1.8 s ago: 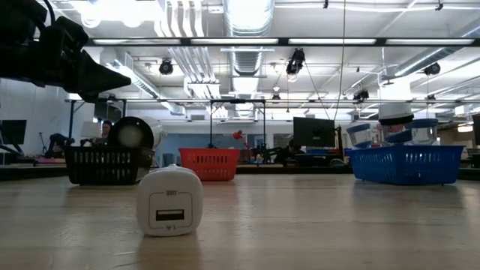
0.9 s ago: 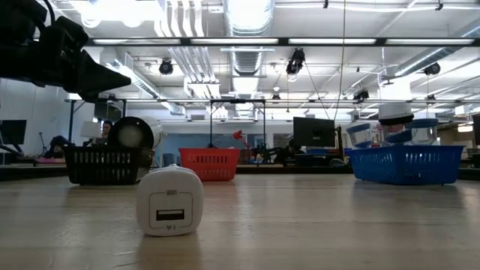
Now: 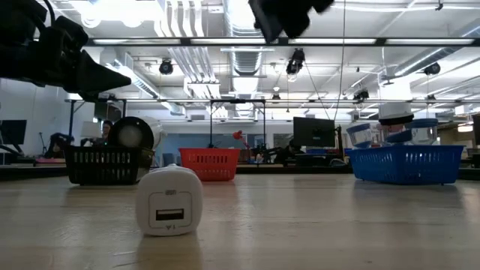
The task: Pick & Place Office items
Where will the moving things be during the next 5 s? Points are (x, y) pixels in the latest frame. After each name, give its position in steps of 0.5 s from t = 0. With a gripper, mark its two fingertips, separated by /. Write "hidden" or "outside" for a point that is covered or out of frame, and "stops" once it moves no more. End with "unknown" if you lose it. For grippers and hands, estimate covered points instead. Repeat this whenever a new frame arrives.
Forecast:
small dark rectangular item: (265, 15) (305, 9) (345, 4) (374, 9) (377, 37) (371, 60) (371, 59) (370, 61) (363, 57) (309, 38) (246, 70)
robot's left gripper: (130, 81)/(130, 81) (130, 82)/(130, 81) (131, 82)/(130, 82) (131, 78)/(131, 77) (132, 74)/(131, 73) (132, 74)/(131, 73) (132, 73)/(132, 73) (132, 73)/(132, 73) (132, 68)/(132, 68) stops
robot's right gripper: (264, 10)/(258, 23) outside outside (374, 9)/(368, 17) (375, 34)/(369, 41) (369, 56)/(364, 61) (369, 55)/(364, 61) (368, 57)/(363, 63) (360, 55)/(357, 62) (307, 34)/(307, 40) (240, 67)/(244, 70)

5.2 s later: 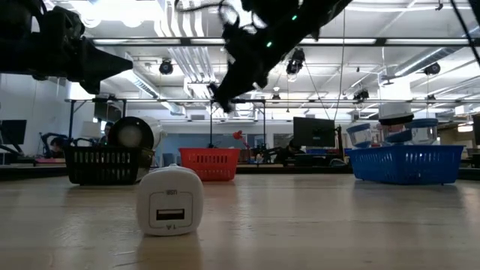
small dark rectangular item: (220, 97) (211, 121) (206, 143) hidden hidden hidden hidden hidden hidden hidden hidden
robot's right gripper: (217, 97)/(221, 98) (203, 137)/(207, 136) (203, 140)/(209, 139) (203, 115)/(209, 116) outside outside outside (377, 16)/(377, 16) (372, 37)/(372, 37) (372, 38)/(372, 38) (369, 43)/(369, 43)

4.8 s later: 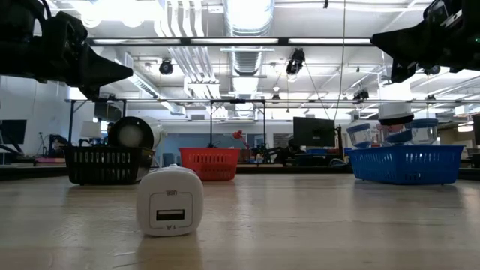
white USB charger: (169, 201) (169, 201) (169, 201) (169, 201) (169, 201) (169, 201) (172, 199) (171, 189) (160, 129) (148, 5) (130, 21)
robot's left gripper: (132, 73)/(132, 72) (130, 59)/(130, 58) (152, 46)/(152, 46) (177, 57)/(174, 47) (194, 96)/(192, 32) (177, 178)/(165, 180) (169, 183)/(154, 191) (166, 201)/(157, 208) (189, 88)/(182, 70) (152, 4)/outside (117, 39)/(109, 24)
robot's right gripper: (371, 39)/(371, 39) (369, 44)/(369, 44) (369, 44)/(369, 44) (367, 48)/(367, 48) (364, 63)/(364, 63) (362, 65)/(362, 65) (361, 68)/(361, 68) (360, 70)/(360, 70) (361, 67)/(361, 67) (365, 52)/(365, 53) (367, 39)/(367, 39)

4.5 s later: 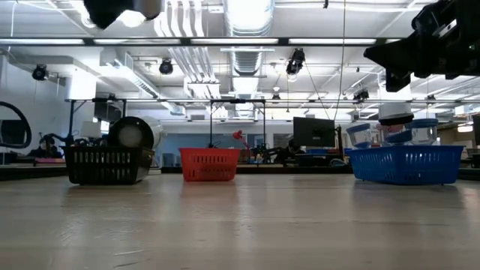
white USB charger: (148, 5) (130, 21) (112, 38) (98, 53) (103, 57) (105, 59) (106, 56) (111, 58) (107, 93) (106, 120) (103, 139)
robot's left gripper: (152, 4)/outside (117, 39)/(109, 24) (105, 53)/(96, 39) (104, 58)/(96, 47) (108, 64)/(103, 54) (110, 64)/(107, 54) (110, 65)/(106, 54) (116, 58)/(115, 50) (109, 94)/(108, 93) (107, 119)/(105, 117) (105, 140)/(103, 142)
robot's right gripper: (365, 52)/(365, 53) (367, 39)/(367, 39) (368, 50)/(368, 50) (361, 43)/(361, 43) (359, 47)/(359, 47) stops

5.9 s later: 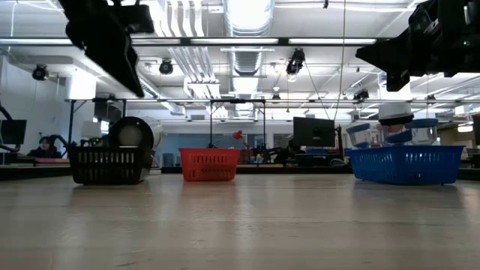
robot's left gripper: (142, 100)/(135, 97) (159, 34)/(157, 27) (144, 54)/(144, 54) (142, 59)/(142, 59) (140, 77)/(140, 77) (140, 70)/(139, 69) (140, 67)/(140, 67) (141, 44)/(140, 44) (141, 50)/(140, 49) (141, 57)/(140, 56) (141, 57)/(140, 56)
robot's right gripper: (356, 53)/(356, 53) (356, 53)/(356, 53) (356, 51)/(356, 51) (356, 51)/(356, 51) (355, 54)/(355, 54) (355, 52)/(355, 52) (354, 61)/(354, 62) (350, 40)/(350, 40) (340, 25)/(340, 25) (340, 25)/(340, 25) (412, 19)/(407, 29)

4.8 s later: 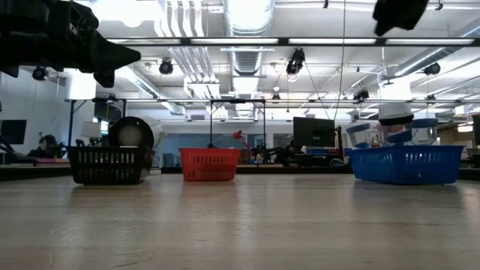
robot's right gripper: (378, 30)/(377, 33) outside/(460, 22) outside outside outside outside outside outside outside outside outside

